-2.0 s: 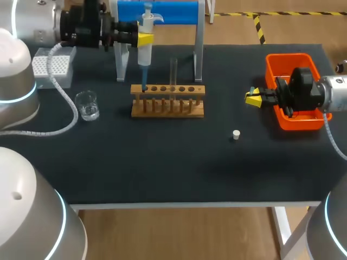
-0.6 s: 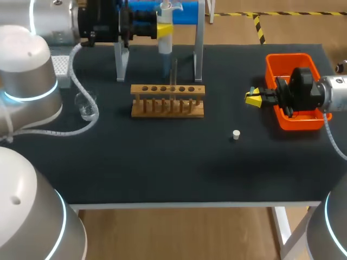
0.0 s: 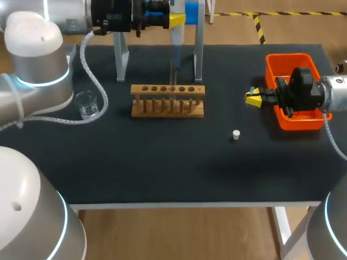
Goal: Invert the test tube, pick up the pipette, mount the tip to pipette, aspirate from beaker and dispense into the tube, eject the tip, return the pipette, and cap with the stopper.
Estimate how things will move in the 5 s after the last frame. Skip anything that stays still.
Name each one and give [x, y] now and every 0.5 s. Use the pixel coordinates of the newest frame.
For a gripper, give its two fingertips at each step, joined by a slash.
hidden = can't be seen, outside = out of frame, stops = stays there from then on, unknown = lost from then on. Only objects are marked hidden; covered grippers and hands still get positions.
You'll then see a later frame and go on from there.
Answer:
white and blue pipette: [177, 27] [183, 24] stops
blue pipette tip: [250, 95] [250, 95] [250, 95] [250, 95] [250, 95] [245, 92] [228, 85] [207, 82] [192, 84] [186, 81] [183, 79]
robot's left gripper: [185, 9]/[185, 16] [191, 7]/[192, 13] stops
robot's right gripper: [244, 99]/[244, 97] [244, 99]/[244, 97] [244, 99]/[244, 97] [244, 99]/[244, 97] [244, 99]/[244, 97] [244, 99]/[244, 97] [221, 88]/[221, 87] [201, 87]/[200, 86] [186, 89]/[185, 88] [181, 87]/[180, 85] [177, 83]/[177, 81]

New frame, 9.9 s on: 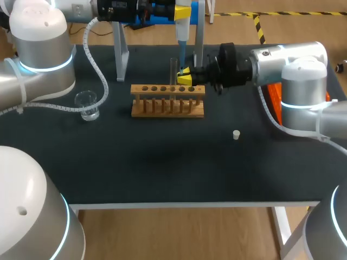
robot's right gripper: [175, 79]/[175, 78] [175, 82]/[175, 81] [175, 80]/[175, 78] [176, 82]/[176, 81] [175, 79]/[175, 78] [175, 78]/[175, 76] [175, 77]/[175, 75] [175, 74]/[175, 72] [177, 84]/[174, 73] [183, 101]/[178, 80] [183, 101]/[179, 80]

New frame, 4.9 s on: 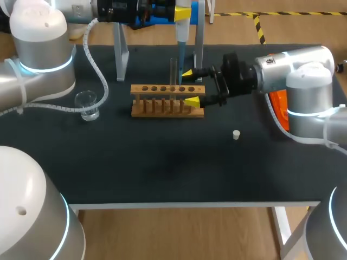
white and blue pipette: [183, 22] [173, 23] [129, 26] [92, 37] [80, 40] [73, 39] [68, 39] stops
blue pipette tip: [181, 75] [172, 75] [133, 77] [102, 85] [91, 86] [86, 85] [81, 84] stops
robot's left gripper: [191, 5]/[191, 10] [182, 6]/[183, 11] [137, 9]/[137, 14] [96, 22]/[97, 27] [76, 29]/[76, 34] [72, 26]/[73, 31] stops
robot's right gripper: [183, 101]/[179, 80] [183, 101]/[179, 80] [183, 101]/[179, 80] [183, 101]/[179, 80] [183, 101]/[179, 80] [183, 101]/[179, 80] [183, 101]/[179, 80] [178, 102]/[175, 80] [150, 112]/[154, 88] [133, 119]/[142, 97] [122, 120]/[134, 100]

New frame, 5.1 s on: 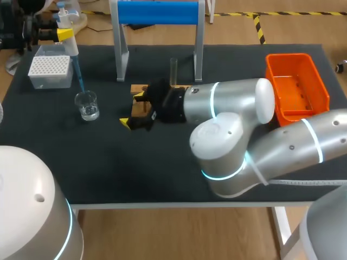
white and blue pipette: [68, 39] [68, 39] [68, 39] [69, 47] [68, 54] [70, 59] [71, 62] [72, 65] [72, 64] stops
blue pipette tip: [81, 84] [82, 85] [82, 85] [82, 90] [81, 95] [84, 98] [85, 100] [86, 102] [85, 101] stops
robot's left gripper: [72, 25]/[72, 30] [72, 25]/[72, 30] [72, 25]/[72, 31] [72, 34]/[72, 39] [71, 41]/[71, 46] [74, 46]/[74, 51] [74, 50]/[74, 54] [74, 52]/[74, 57] [73, 51]/[73, 56] stops

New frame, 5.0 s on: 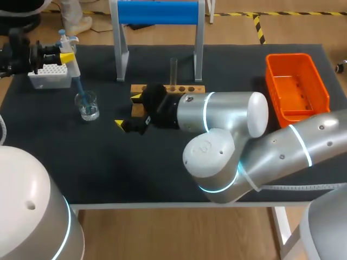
robot's right gripper: [115, 122]/[129, 101] [115, 122]/[129, 101] [115, 122]/[129, 101] [115, 122]/[129, 101] [115, 122]/[129, 101] [116, 121]/[130, 101] [106, 105]/[121, 82] [100, 86]/[113, 62] [96, 69]/[107, 45] [93, 63]/[99, 42] [97, 47]/[98, 43]

